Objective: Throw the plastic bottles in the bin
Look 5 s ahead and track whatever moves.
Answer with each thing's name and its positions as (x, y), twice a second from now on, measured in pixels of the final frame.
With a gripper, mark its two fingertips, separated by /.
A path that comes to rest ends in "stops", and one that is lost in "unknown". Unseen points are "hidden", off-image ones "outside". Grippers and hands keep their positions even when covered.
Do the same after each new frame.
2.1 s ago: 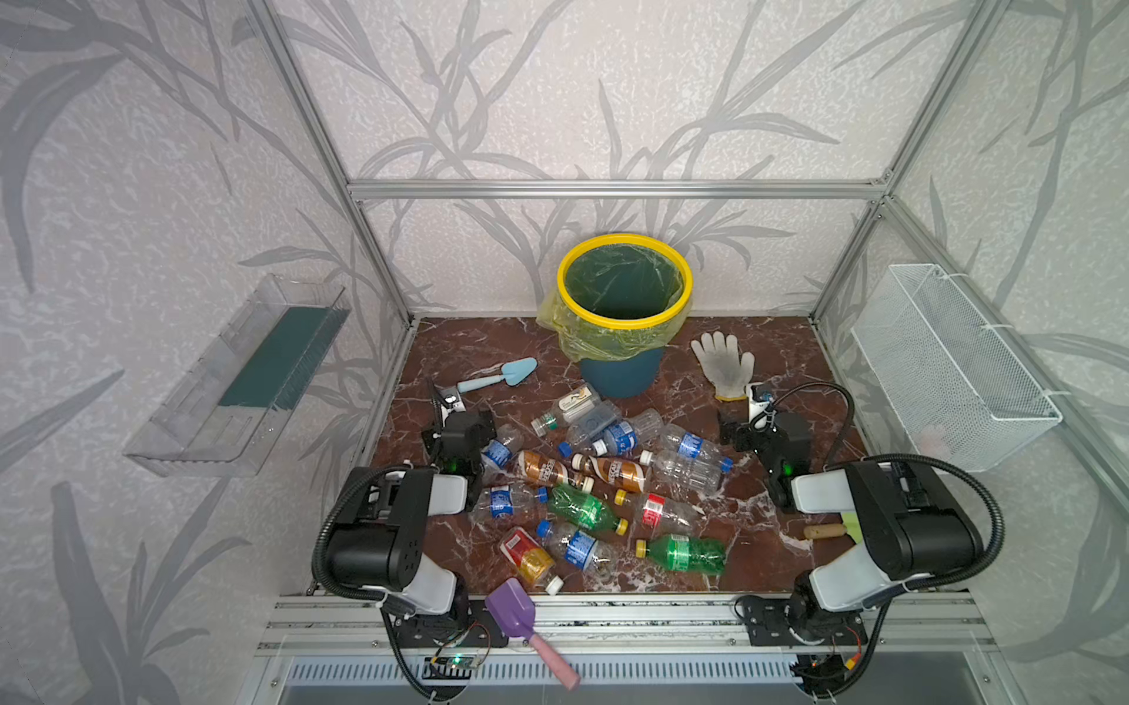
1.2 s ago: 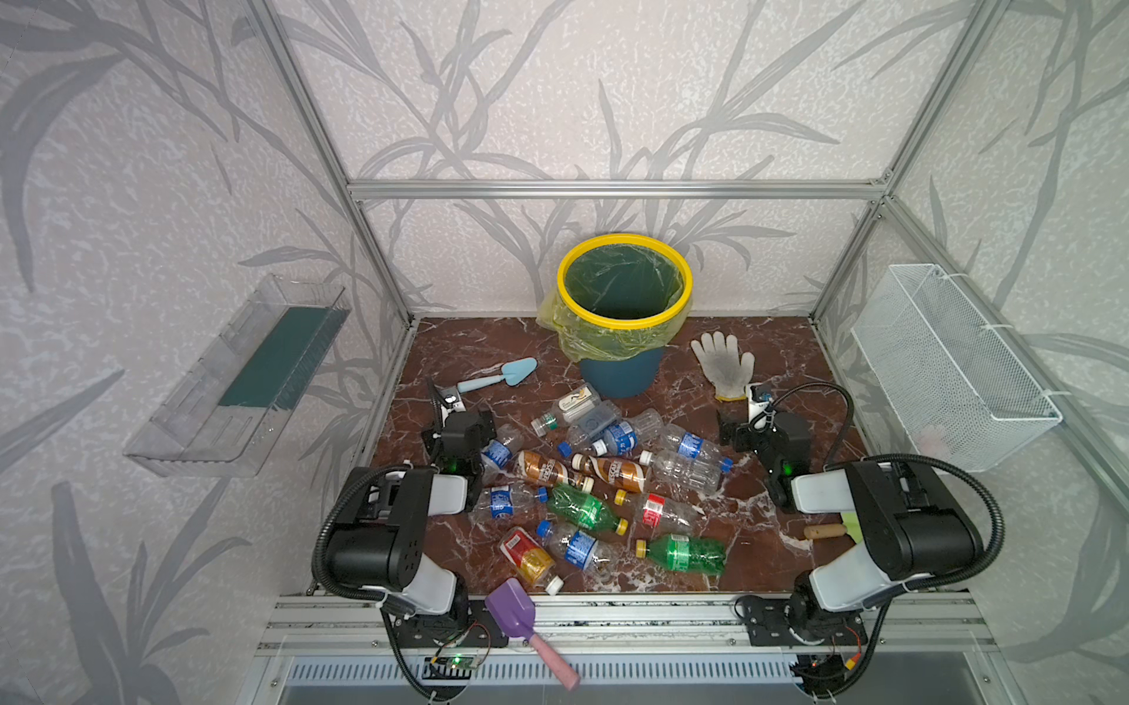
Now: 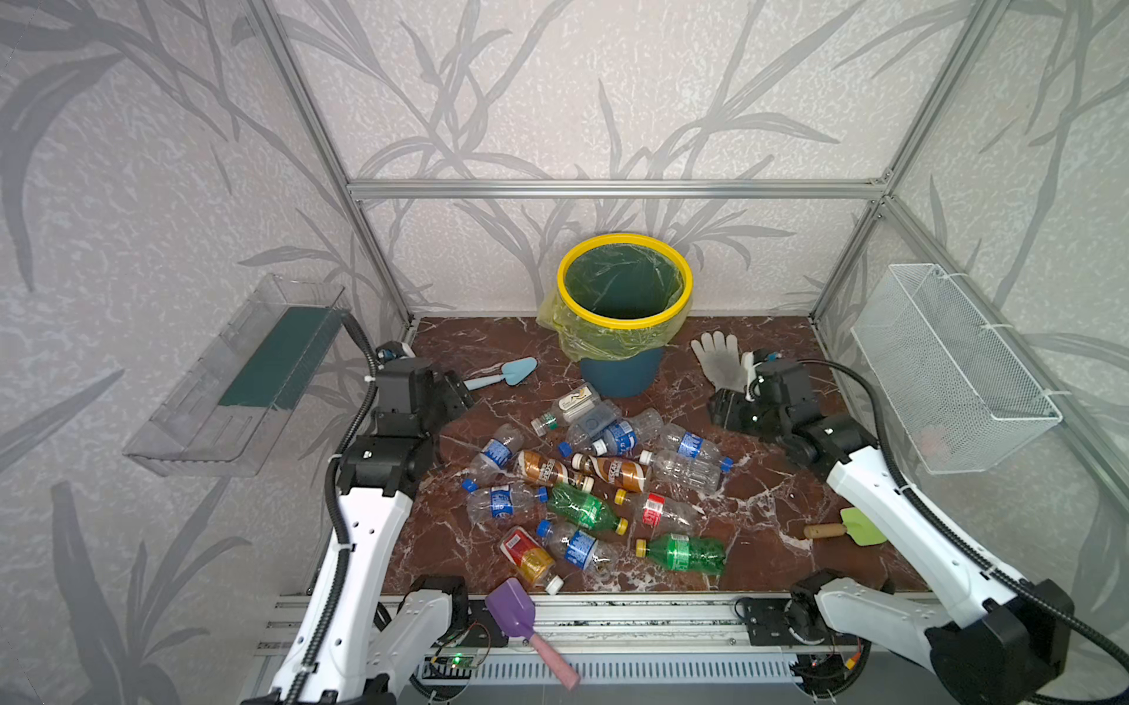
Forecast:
green bottle with yellow cap: (683, 553) (683, 553) (683, 553) (682, 554) (681, 555) (679, 564) (672, 558) (665, 552) (684, 433) (686, 317) hidden
robot's left gripper: (424, 398)/(460, 379) (460, 493)/(495, 469) (474, 506)/(508, 480) (476, 502)/(510, 477) (477, 502)/(511, 477) (478, 502)/(512, 477) (478, 502)/(512, 477) (483, 496)/(516, 471) (485, 492)/(517, 467) (483, 470)/(516, 445) (474, 486)/(509, 461)
robot's right gripper: (709, 401)/(739, 408) (696, 493)/(729, 494) (677, 538)/(709, 525) (668, 566)/(702, 535) (667, 574)/(700, 540) (668, 579)/(692, 556) (661, 578)/(681, 560) (657, 563)/(677, 551) (679, 495)/(698, 493) (634, 233)/(678, 246) (705, 396)/(749, 396)

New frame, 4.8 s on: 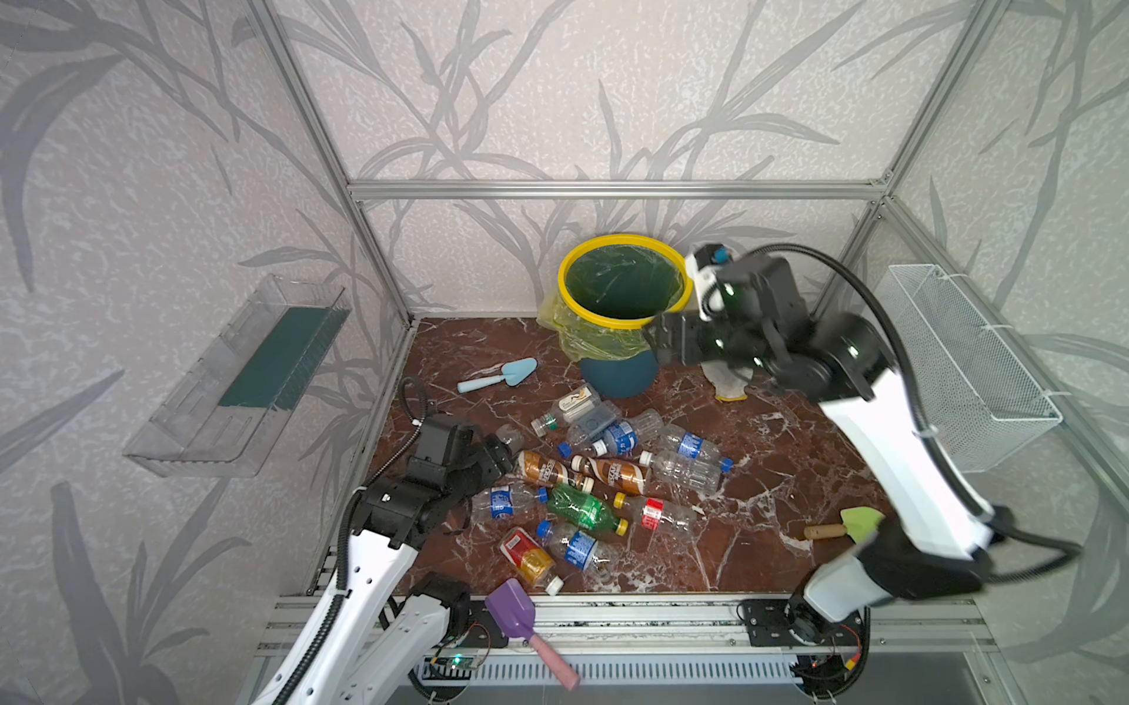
bottle with red and yellow label: (531, 560) (531, 560) (531, 560) (531, 560) (531, 560) (530, 561) (526, 562) (519, 551) (522, 507) (609, 305) hidden
clear bottle with white cap: (683, 471) (683, 471) (683, 471) (683, 471) (683, 471) (683, 471) (683, 471) (683, 471) (683, 471) (685, 474) (696, 489)
robot's left gripper: (475, 475)/(509, 449) (472, 493)/(507, 468) (471, 520)/(505, 491) (483, 524)/(509, 492) (491, 552)/(529, 519) (511, 565)/(546, 536) (510, 568)/(534, 546) (507, 549)/(529, 531) (510, 504)/(536, 491) (569, 258)/(617, 236) (469, 382)/(518, 359)
robot's right gripper: (648, 326)/(698, 323) (688, 476)/(727, 478) (667, 491)/(703, 495) (665, 491)/(701, 495) (669, 490)/(706, 495) (674, 491)/(711, 496) (676, 495)/(713, 500) (676, 495)/(713, 501) (676, 496)/(713, 501) (688, 495)/(725, 502) (697, 472)/(736, 485)

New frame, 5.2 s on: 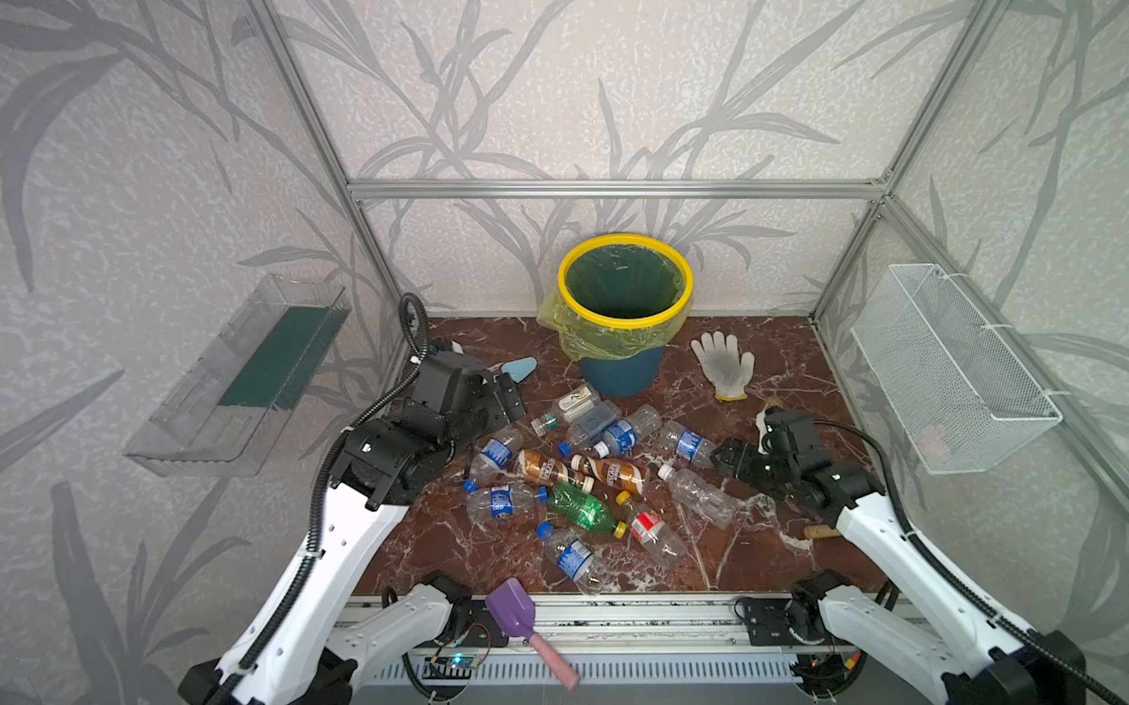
brown bottle with white cap: hidden hidden (795, 452) (792, 458) (751, 393) (723, 294) hidden hidden hidden hidden hidden
robot's left gripper: (469, 410)/(518, 387) (474, 428)/(519, 405) (482, 444)/(526, 421) (483, 446)/(526, 423) (484, 448)/(526, 425) (485, 436)/(527, 413) (467, 450)/(511, 425) (477, 495)/(515, 470) (507, 529)/(543, 503) (544, 567)/(580, 535) (558, 574)/(587, 541)
robot's right gripper: (711, 456)/(748, 473) (757, 400)/(797, 425) (781, 430)/(818, 461) (778, 450)/(801, 468) (745, 463)/(771, 474) (671, 258)/(705, 269) (726, 359)/(768, 370) (714, 471)/(750, 484) (704, 482)/(739, 495) stops

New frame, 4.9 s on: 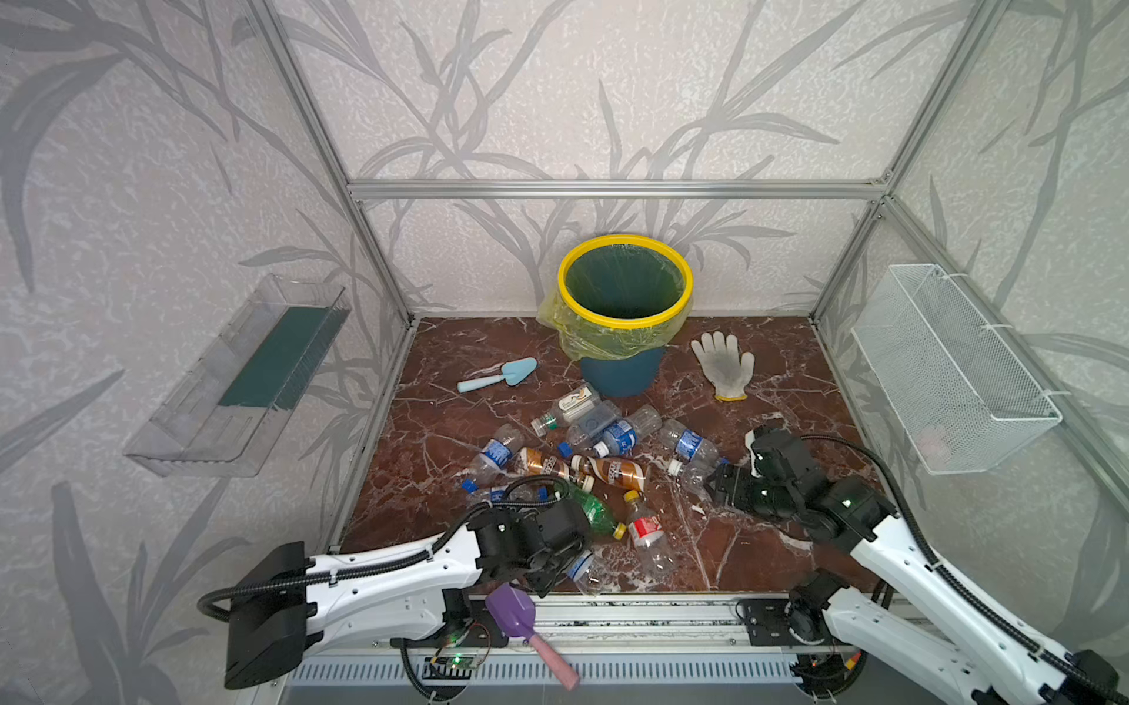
clear bottle with blue label: (573, 560) (573, 560) (570, 560) (560, 558) (546, 546) (534, 490) (601, 269) (626, 307) hidden hidden hidden
robot's left gripper: (558, 574)/(587, 541) (562, 575)/(589, 544) (558, 575)/(581, 549) (551, 567)/(568, 547) (534, 541)/(553, 527) (521, 495)/(543, 485) (567, 251)/(609, 229) (463, 375)/(508, 360) (492, 462)/(528, 443) (500, 499)/(532, 476) (524, 529)/(551, 500)

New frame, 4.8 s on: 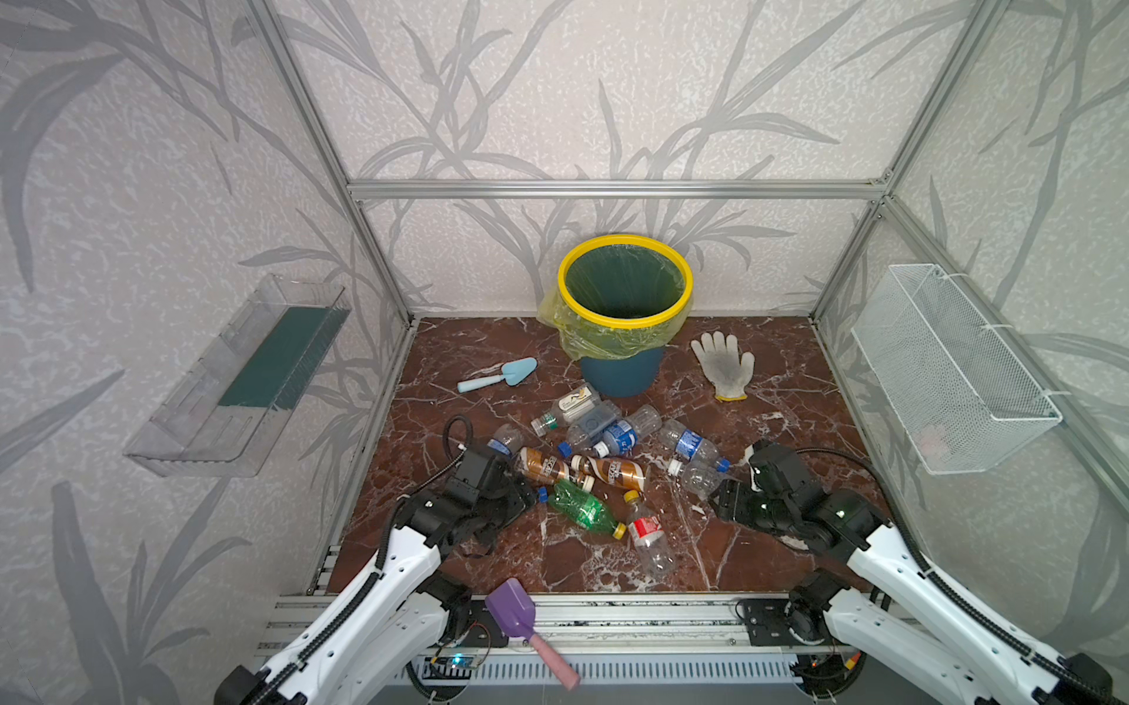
green bottle with yellow cap: (586, 509) (586, 509) (586, 511) (586, 516) (574, 533) (583, 384) hidden hidden hidden hidden hidden
robot's left gripper: (508, 521)/(538, 494) (539, 524)/(563, 491) (562, 516)/(585, 486) (569, 520)/(591, 498) (559, 530)/(580, 517) (568, 424)/(589, 412) (535, 327)/(581, 305) (505, 487)/(541, 469) (512, 518)/(545, 499) stops
robot's right gripper: (709, 500)/(742, 510) (708, 499)/(741, 509) (709, 499)/(742, 509) (710, 498)/(743, 508) (710, 500)/(743, 510) (710, 499)/(743, 509) (724, 493)/(759, 504) (716, 495)/(749, 505) (686, 534)/(720, 535) (647, 544)/(683, 536) (636, 543)/(673, 532)

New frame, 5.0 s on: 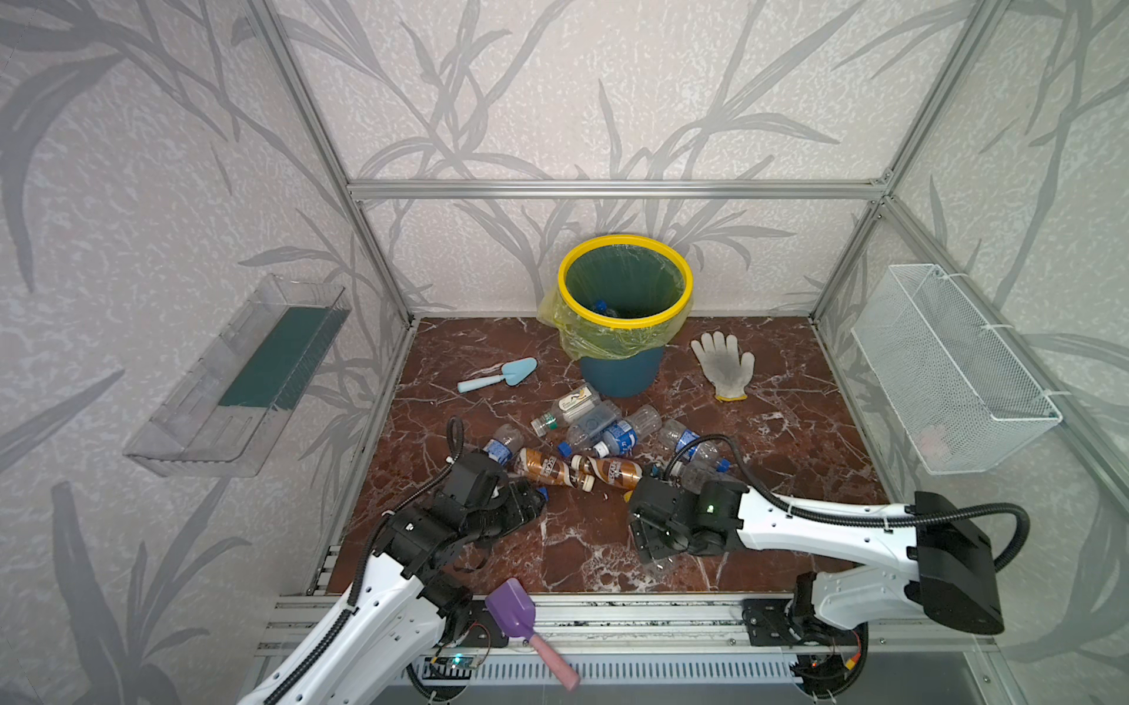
clear bottle with red label: (647, 536) (647, 536) (647, 536) (655, 535) (666, 522) (647, 377) (632, 271) hidden hidden hidden hidden
robot's left gripper: (514, 519)/(545, 500) (515, 517)/(546, 497) (512, 515)/(543, 493) (513, 514)/(545, 492) (513, 515)/(545, 493) (517, 505)/(549, 484) (514, 494)/(546, 472) (513, 501)/(546, 479) stops
robot's right gripper: (636, 543)/(673, 532) (634, 546)/(668, 535) (635, 548)/(665, 538) (640, 550)/(667, 540) (662, 543)/(686, 537) (655, 347)/(682, 351) (687, 381)/(734, 382) (714, 484)/(758, 487) (708, 471)/(750, 472) (698, 482)/(737, 485) (687, 513)/(722, 510)

